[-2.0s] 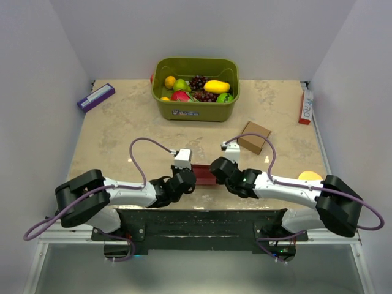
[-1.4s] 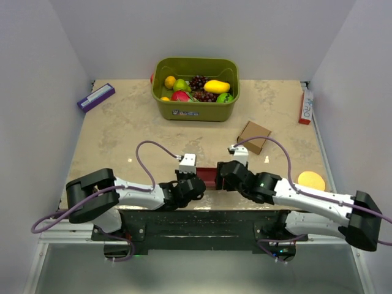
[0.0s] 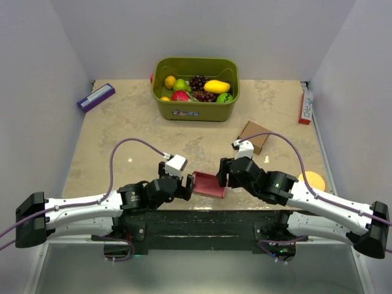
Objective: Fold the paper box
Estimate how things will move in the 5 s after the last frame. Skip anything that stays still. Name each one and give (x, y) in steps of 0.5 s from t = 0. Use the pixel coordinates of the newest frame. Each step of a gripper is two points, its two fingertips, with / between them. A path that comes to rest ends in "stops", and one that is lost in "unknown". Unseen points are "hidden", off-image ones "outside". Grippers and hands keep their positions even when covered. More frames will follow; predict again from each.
pink paper box: (209, 184) (208, 184) (208, 184) (208, 184) (207, 179) (206, 167) (205, 162) (205, 161) (205, 161) (205, 162) (207, 166)
robot's left gripper: (177, 175)/(194, 183) (182, 170)/(197, 180) (187, 169)/(197, 176) (191, 171)/(196, 174) (195, 170)/(195, 170) (194, 155)/(194, 155) (193, 151)/(193, 151) (193, 153)/(193, 153) (194, 154)/(194, 154) (193, 155)/(193, 155) (196, 163)/(196, 163)
robot's right gripper: (217, 175)/(232, 173) (219, 182)/(233, 179) (222, 182)/(230, 180) (223, 180)/(227, 179) (224, 177)/(225, 177) (223, 165)/(223, 165) (221, 157)/(221, 157) (219, 157)/(219, 157) (218, 158)/(218, 158) (217, 158)/(217, 158) (211, 165)/(224, 166)

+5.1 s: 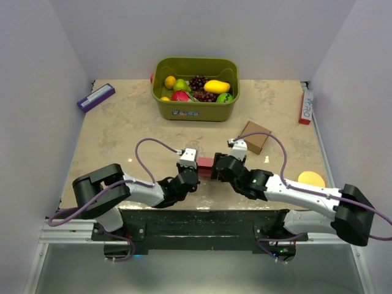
pink paper box: (207, 167) (208, 167) (211, 168) (213, 171) (215, 173) stops
robot's left gripper: (197, 166)/(197, 166) (198, 169)/(198, 169) (199, 171)/(199, 171) (189, 174)/(202, 179) (185, 179)/(201, 188) (184, 167)/(202, 173) (185, 169)/(202, 173) (184, 168)/(201, 172) (185, 168)/(202, 170) (191, 167)/(207, 168) (201, 170)/(214, 170)
robot's right gripper: (213, 167)/(228, 168) (215, 170)/(228, 170) (209, 168)/(219, 168) (210, 169)/(219, 169) (209, 171)/(219, 172) (218, 157)/(236, 159) (229, 172)/(240, 175) (227, 170)/(230, 171) (229, 169)/(229, 169) (232, 171)/(232, 171) (234, 172)/(234, 172)

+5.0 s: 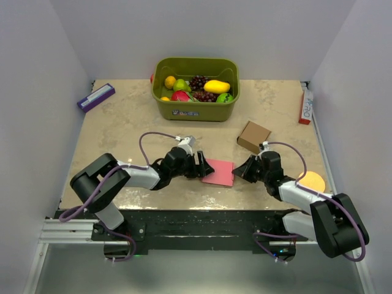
pink paper box: (218, 172) (219, 172) (220, 171) (215, 174) (209, 179) (202, 184) (202, 181) (205, 175) (197, 171) (201, 163) (201, 162)
robot's left gripper: (201, 170)/(214, 170) (209, 170)/(216, 169) (216, 169)/(219, 168) (202, 176)/(205, 175) (195, 183)/(198, 180) (192, 187)/(195, 183) (181, 181)/(189, 172) (164, 158)/(178, 160) (157, 158)/(173, 163) (169, 164)/(183, 173) (180, 151)/(194, 158)
robot's right gripper: (234, 172)/(234, 172) (235, 172)/(235, 172) (235, 166)/(246, 168) (205, 182)/(220, 173) (190, 200)/(204, 188) (197, 193)/(204, 188) (207, 182)/(211, 178) (204, 175)/(208, 172) (192, 174)/(202, 162) (202, 175)/(218, 163) (213, 167)/(230, 163)

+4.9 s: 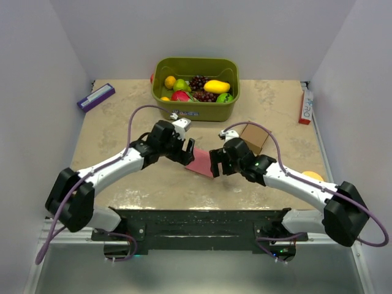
pink paper box: (201, 162) (202, 163) (201, 162) (200, 163) (199, 165) (199, 166) (198, 166) (198, 168) (198, 170) stops
robot's left gripper: (179, 151)/(194, 159) (182, 152)/(195, 157) (188, 154)/(195, 157) (184, 154)/(198, 160) (175, 148)/(190, 150) (175, 156)/(190, 156) (180, 162)/(189, 162) (185, 164)/(189, 165) (192, 155)/(195, 156) (176, 163)/(188, 164) (178, 176)/(187, 176)
robot's right gripper: (211, 169)/(229, 164) (214, 166)/(228, 168) (208, 160)/(217, 164) (212, 163)/(216, 165) (214, 163)/(214, 164) (213, 165)/(224, 169) (207, 161)/(217, 165) (206, 160)/(214, 163) (205, 162)/(213, 165) (206, 164)/(213, 167) (204, 167)/(211, 169)

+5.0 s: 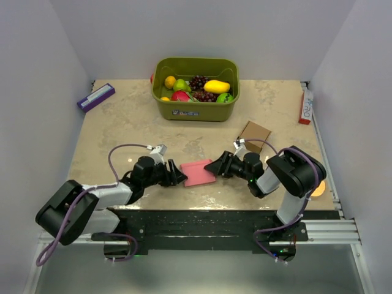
pink paper box: (198, 173) (197, 175) (197, 181) (198, 166) (202, 161) (203, 160) (202, 161) (203, 162) (202, 174) stops
robot's left gripper: (178, 176)/(187, 177) (182, 176)/(188, 176) (178, 169)/(190, 171) (171, 163)/(185, 164) (179, 154)/(189, 159) (182, 155)/(191, 161) (189, 158)/(196, 163) (194, 159)/(195, 161) (194, 169)/(194, 172) (193, 173)/(193, 177) (191, 166)/(193, 177)
robot's right gripper: (204, 167)/(211, 169) (206, 174)/(209, 175) (207, 179)/(210, 180) (209, 170)/(211, 169) (215, 160)/(218, 159) (217, 162)/(220, 160) (217, 162)/(220, 160) (217, 164)/(219, 162) (217, 162)/(227, 150) (205, 189)/(210, 173) (205, 180)/(207, 176)

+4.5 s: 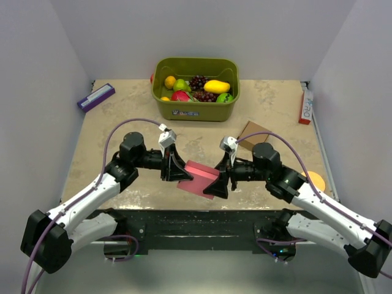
pink paper box: (199, 179) (200, 177) (201, 174) (203, 172) (202, 174) (202, 175) (202, 175) (203, 176) (203, 176) stops
robot's left gripper: (193, 173)/(193, 177) (188, 161)/(193, 174) (177, 143)/(188, 154) (183, 150)/(191, 159) (188, 156)/(192, 161) (188, 156)/(191, 159) (189, 157)/(191, 159) (191, 159)/(191, 159) (191, 161)/(191, 161) stops
robot's right gripper: (204, 190)/(208, 175) (206, 178)/(208, 175) (205, 176)/(208, 173) (206, 175)/(209, 171) (206, 176)/(209, 172) (205, 177)/(208, 173) (205, 177)/(208, 173) (206, 177)/(209, 173) (206, 178)/(209, 174) stops

